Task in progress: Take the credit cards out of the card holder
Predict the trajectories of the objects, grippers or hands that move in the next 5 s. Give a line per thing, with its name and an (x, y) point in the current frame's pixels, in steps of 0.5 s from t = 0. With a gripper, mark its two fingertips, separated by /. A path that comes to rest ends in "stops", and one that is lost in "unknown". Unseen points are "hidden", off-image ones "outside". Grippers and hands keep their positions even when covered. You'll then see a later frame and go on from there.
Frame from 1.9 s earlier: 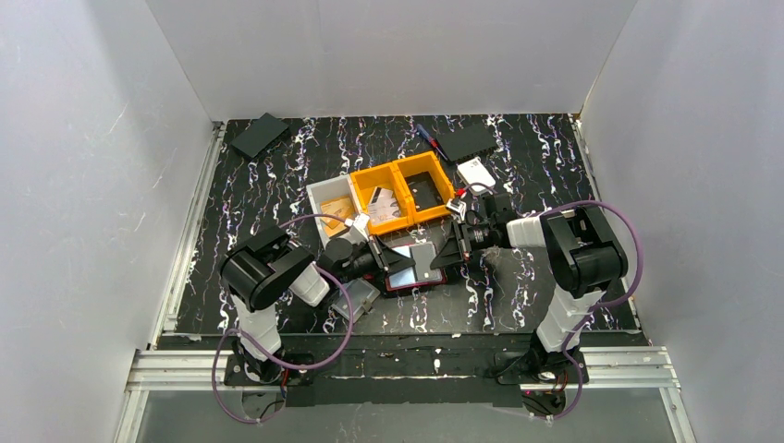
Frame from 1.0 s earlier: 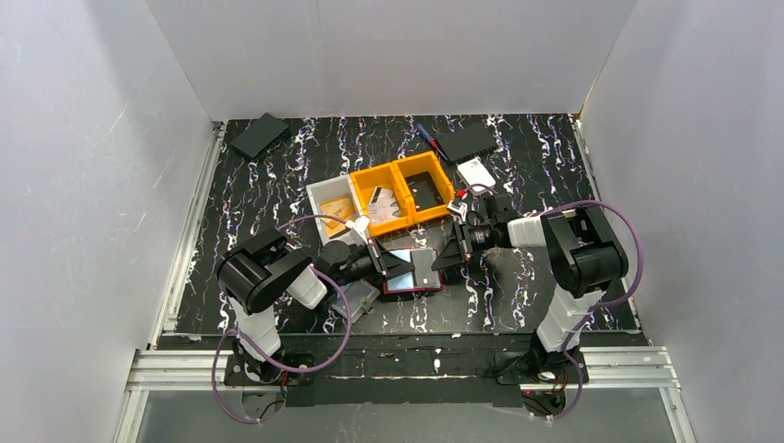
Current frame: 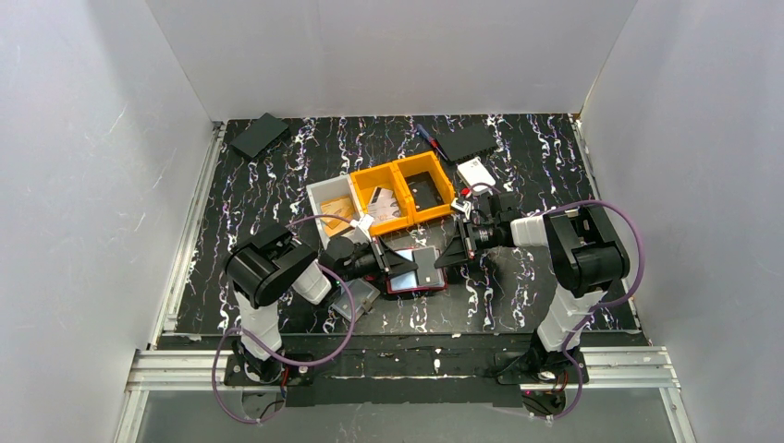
black credit card: (426, 267) (425, 266) (428, 266) (429, 266) (430, 267) (430, 268) (432, 269) (429, 275) (423, 280) stops
robot's left gripper: (418, 266)/(418, 266) (408, 269)/(408, 269) (412, 268)/(418, 263) (419, 268)/(424, 264) (421, 268)/(425, 264) (421, 269)/(425, 265) (423, 269)/(425, 268) (424, 270)/(424, 270) (415, 281)/(415, 281) stops
robot's right gripper: (434, 264)/(434, 264) (437, 261)/(437, 261) (437, 261)/(437, 261) (436, 262)/(436, 262) (437, 263)/(437, 263) (438, 266)/(438, 266) (439, 267)/(439, 267) (437, 264)/(439, 265) (447, 254)/(454, 251) (441, 270)/(447, 264) (436, 277)/(439, 273)

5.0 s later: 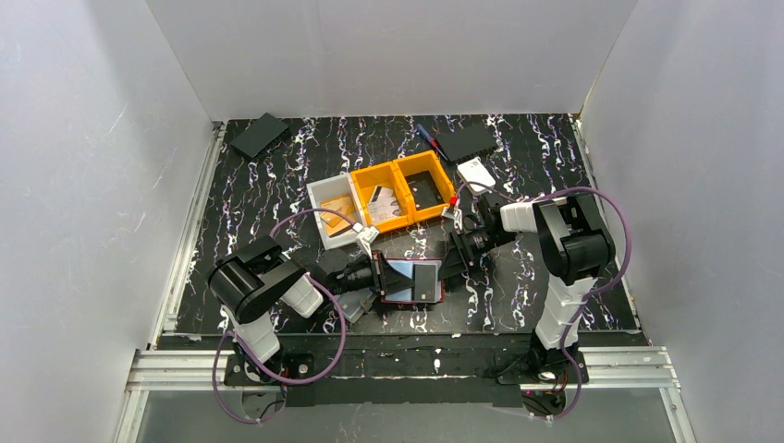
red card holder: (412, 280) (413, 279) (415, 278) (421, 276) (430, 274) stops
black credit card: (424, 283) (422, 281) (412, 280) (404, 284) (403, 272) (399, 255) (395, 255) (417, 256) (431, 221) (440, 194) (432, 187)
robot's left gripper: (415, 283)/(415, 283) (415, 281)/(415, 281) (404, 280)/(404, 280) (397, 282)/(397, 282) (395, 272)/(395, 272) (381, 245)/(381, 245) (399, 249)/(399, 249) (415, 254)/(415, 254) (415, 248)/(418, 251) (366, 229)/(391, 245) (366, 250)/(388, 262)
robot's right gripper: (436, 278)/(438, 275) (436, 276)/(436, 276) (438, 274)/(438, 274) (444, 273)/(444, 273) (459, 254)/(470, 239) (458, 261)/(462, 241) (453, 256)/(447, 223) (428, 262)/(422, 235) (424, 254)/(424, 254) (448, 210)/(448, 210) (446, 177)/(446, 177)

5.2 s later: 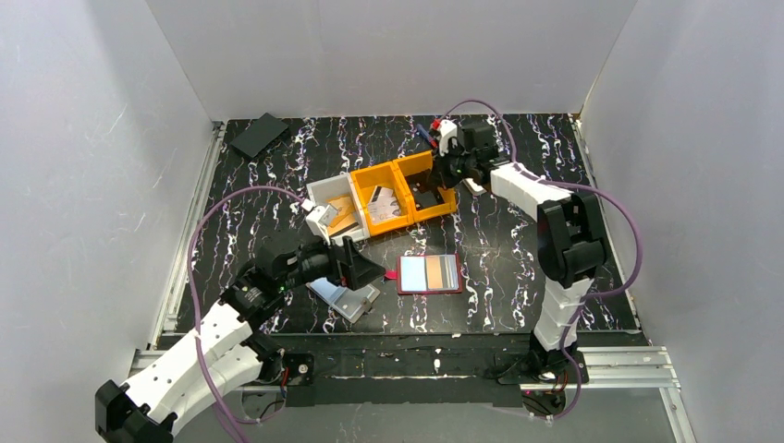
robot's left gripper: (363, 258)/(383, 269) (364, 260)/(382, 269) (365, 261)/(383, 271) (382, 278)/(401, 284) (405, 279)/(436, 284) (418, 280)/(448, 284) (426, 277)/(458, 280) (423, 276)/(453, 279) (429, 278)/(448, 279) (419, 280)/(428, 279) (422, 279)/(425, 279)
robot's right gripper: (428, 178)/(428, 178) (424, 180)/(427, 179) (429, 168)/(438, 163) (450, 196)/(459, 183) (477, 235)/(486, 226) (479, 237)/(487, 232) (478, 243)/(481, 241) (476, 244)/(479, 242) (476, 244)/(479, 242) (456, 262)/(457, 260) (444, 265)/(447, 263)

